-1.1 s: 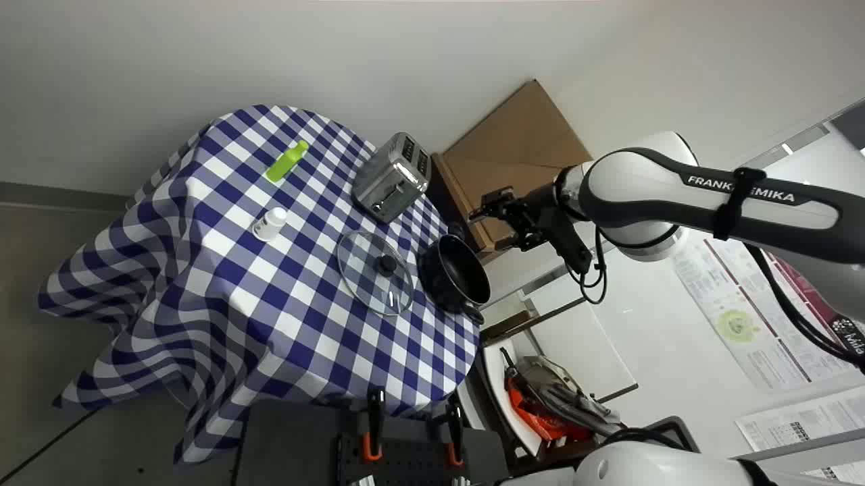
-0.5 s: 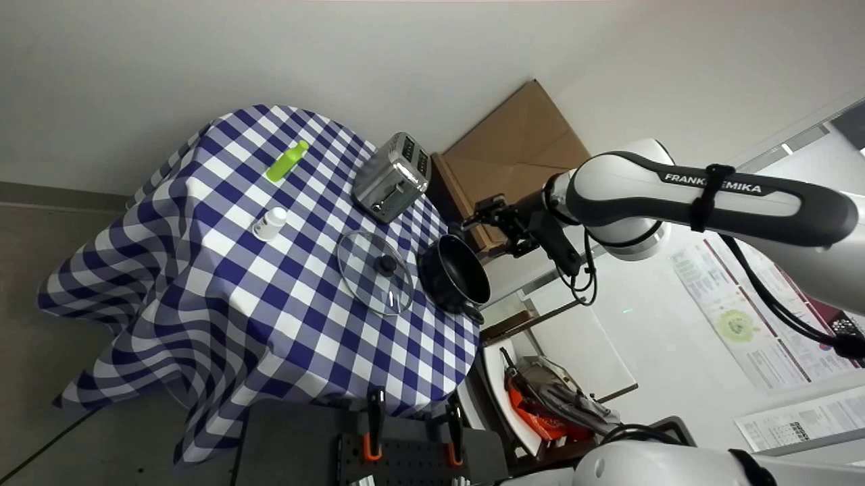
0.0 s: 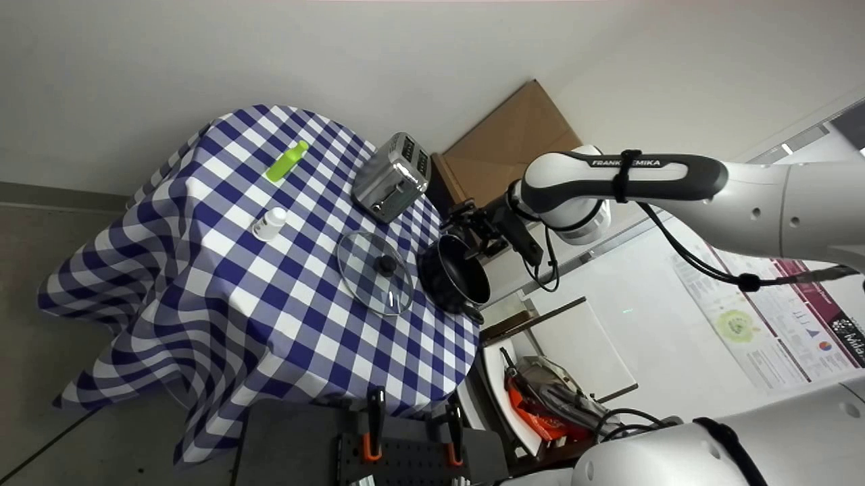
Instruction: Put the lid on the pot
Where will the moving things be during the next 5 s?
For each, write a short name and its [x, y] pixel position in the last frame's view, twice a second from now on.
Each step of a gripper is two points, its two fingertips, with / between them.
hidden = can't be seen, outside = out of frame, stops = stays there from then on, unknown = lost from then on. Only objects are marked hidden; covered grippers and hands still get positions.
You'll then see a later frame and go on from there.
glass lid with black knob: [376, 274] [376, 274] [376, 274] [375, 274] [373, 273] [371, 272] [370, 271] [370, 271] [394, 257] [447, 248] [481, 261]
gripper: [465, 255]/[441, 232] [434, 256]/[410, 234] [409, 265]/[383, 245] [401, 268]/[377, 250] [389, 261]/[378, 253] [394, 269]/[374, 256] [393, 267]/[376, 256] [392, 265]/[377, 256] [414, 253]/[399, 243] [472, 239]/[459, 229] [509, 263]/[496, 251]

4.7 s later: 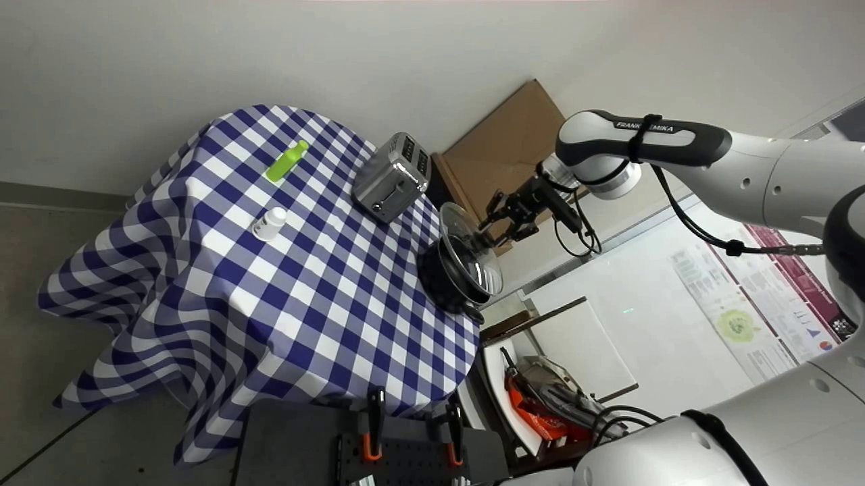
glass lid with black knob: [472, 248] [489, 271] [484, 268] [476, 263] [469, 263] [466, 265] [467, 267] [468, 267] [465, 270] stops
gripper: [494, 246]/[481, 235] [511, 272]/[500, 260] [504, 269]/[493, 257] [496, 261]/[486, 250] [485, 262]/[475, 251] [483, 264]/[473, 254] [485, 268]/[474, 257] stops

